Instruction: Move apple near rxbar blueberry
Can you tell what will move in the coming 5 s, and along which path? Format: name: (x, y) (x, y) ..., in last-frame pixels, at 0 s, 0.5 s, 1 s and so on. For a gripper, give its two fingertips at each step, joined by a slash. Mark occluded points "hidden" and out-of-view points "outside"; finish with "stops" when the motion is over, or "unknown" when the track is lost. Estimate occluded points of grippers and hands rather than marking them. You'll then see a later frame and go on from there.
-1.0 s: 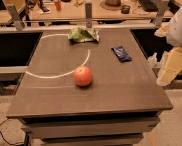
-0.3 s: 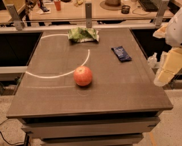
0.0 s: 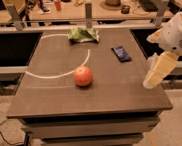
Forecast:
robot gripper with yellow padded fingers: (146, 85)/(147, 39) (126, 91)/(133, 44) (110, 98)/(120, 50) (104, 103)/(113, 59) (101, 104)/(111, 62) (92, 102)/(107, 61) (84, 101)/(105, 62) (80, 102)/(104, 65) (76, 98)/(101, 63) (73, 95)/(96, 60) (69, 91)/(89, 63)

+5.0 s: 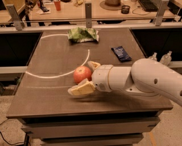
red apple: (83, 76) (82, 76) (87, 75) (97, 72) (111, 72) (125, 72) (132, 70) (137, 66) (141, 60) (136, 58) (134, 58)
robot gripper with yellow padded fingers: (69, 91)/(89, 63) (71, 85)/(84, 66) (77, 81)/(89, 65) (86, 78)/(99, 62) (99, 77)/(115, 63) (112, 76)/(130, 64) (118, 73)/(138, 62) (123, 69)/(144, 58) (128, 63)/(149, 53) (124, 61)/(143, 52) (123, 60)/(141, 52)

